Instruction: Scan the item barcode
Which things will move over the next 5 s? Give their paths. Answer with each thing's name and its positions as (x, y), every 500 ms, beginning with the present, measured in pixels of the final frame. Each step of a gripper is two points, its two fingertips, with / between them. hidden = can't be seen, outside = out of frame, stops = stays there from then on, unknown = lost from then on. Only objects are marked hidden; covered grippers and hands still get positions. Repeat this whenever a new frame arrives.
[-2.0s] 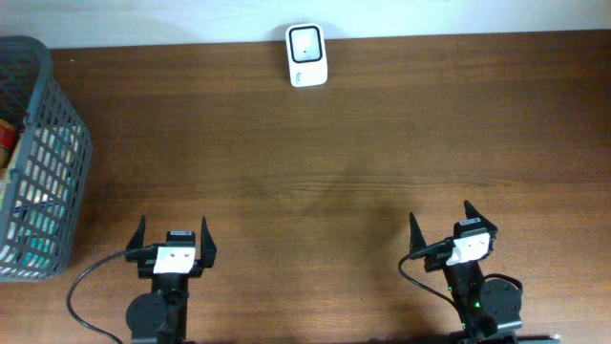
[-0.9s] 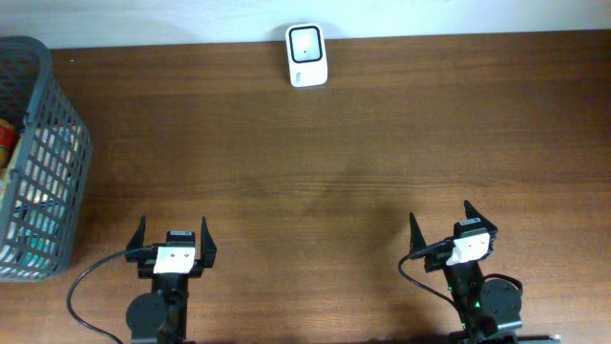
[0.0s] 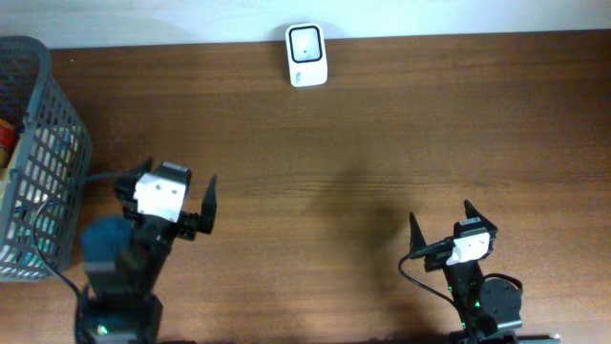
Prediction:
large cream packet with blue label: (33, 172) (33, 172) (33, 172) (38, 167) (92, 156) (180, 141) (274, 160) (342, 190) stops
robot's left gripper: (152, 160)/(210, 176) (96, 69)/(151, 59) outside (31, 204)/(44, 166) (37, 177)/(37, 177) outside (249, 151)/(249, 151) (296, 175)/(330, 173) (19, 90)/(69, 63) outside (36, 184)/(73, 175)

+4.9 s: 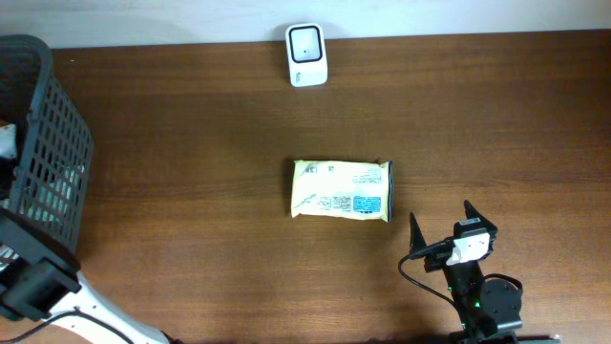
teal soft pouch: (46, 199) (46, 199) (88, 120) (177, 119) (272, 188) stops
small teal tissue pack: hidden hidden hidden hidden (38, 252) hidden hidden hidden (92, 107) (207, 175) (238, 192)
robot's left gripper: (26, 187)/(63, 173) (52, 186)/(73, 181) outside (225, 115)/(227, 115) (242, 147)/(286, 149) outside (25, 254)/(48, 230) (42, 258)/(50, 250) (15, 97)/(26, 90) (223, 172)/(230, 171) outside/(62, 53)

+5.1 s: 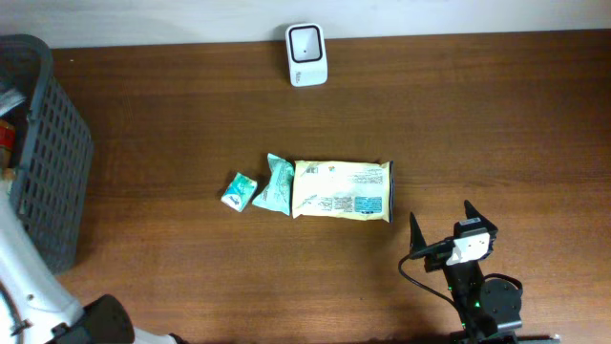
white tube with gold cap: (6, 210) (6, 210) (6, 210) (29, 186) (139, 103) (216, 161) stops
robot's left gripper: outside outside outside/(32, 213) (13, 203)/(14, 203) (180, 132)/(180, 132) (173, 127)/(220, 123) (42, 145)/(105, 123) (40, 138)/(102, 117) (11, 59)/(71, 36) (50, 94)/(106, 75) outside/(13, 77)

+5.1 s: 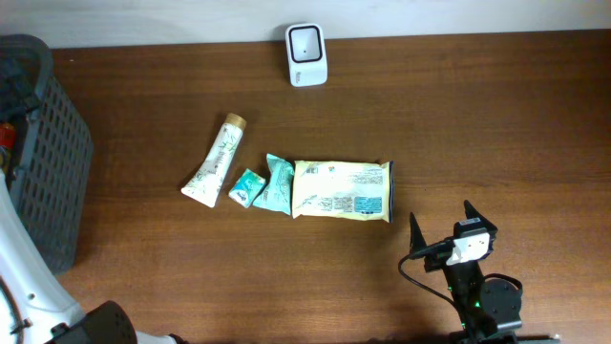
grey plastic basket: (36, 157) (36, 157) (36, 157) (36, 157) (36, 157) (36, 157) (36, 157) (43, 141) stops
orange spaghetti packet: (4, 158) (4, 158) (4, 158) (4, 158) (4, 158) (4, 158) (4, 158) hidden (201, 174) (172, 183) (163, 185)
robot's left gripper: outside/(17, 84) outside/(23, 89) outside/(30, 101) outside/(42, 107) outside/(39, 105) outside/(1, 126) outside/(2, 177) outside (204, 149)/(206, 149) (131, 59)/(187, 53) (126, 53)/(184, 47)

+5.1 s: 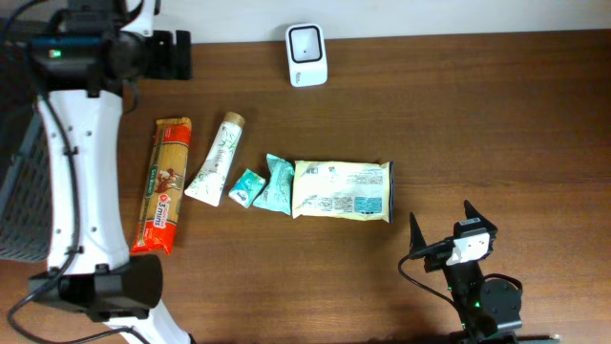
large cream packet with blue label: (342, 190) (342, 190) (342, 190) (342, 150) (343, 103) (348, 33) (359, 25) (371, 32) (393, 69) (422, 127) (445, 173)
robot's left gripper: (128, 50)/(186, 51) outside/(48, 57) stops
robot's right gripper: (413, 213)/(462, 201) (406, 206)/(456, 185) (385, 177)/(407, 183) (365, 189)/(365, 189) (366, 106)/(367, 106) (362, 38)/(362, 38) (334, 13)/(334, 13) (332, 18)/(332, 18) (482, 139)/(482, 139) (504, 143)/(536, 163) (312, 125)/(340, 126)

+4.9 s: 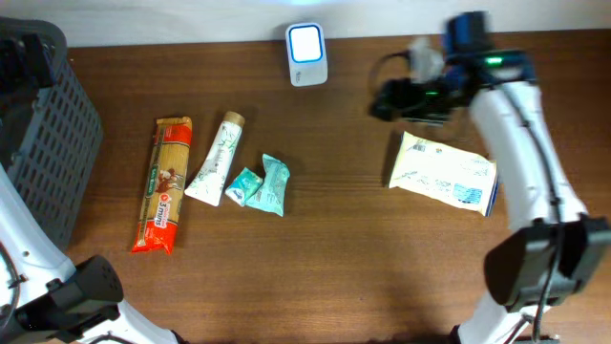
teal soft pouch: (270, 186) (270, 186) (285, 193) (314, 49) (318, 6) (327, 23) (405, 117) (455, 173) stops
robot's right gripper: (370, 110)/(401, 113) (264, 169)/(290, 168) (289, 175)/(289, 175) (375, 19)/(376, 19) outside (305, 4)/(305, 3) (470, 116)/(470, 117) (343, 105)/(365, 110) (220, 208)/(237, 202) (256, 178)/(270, 166) (241, 194)/(247, 177)

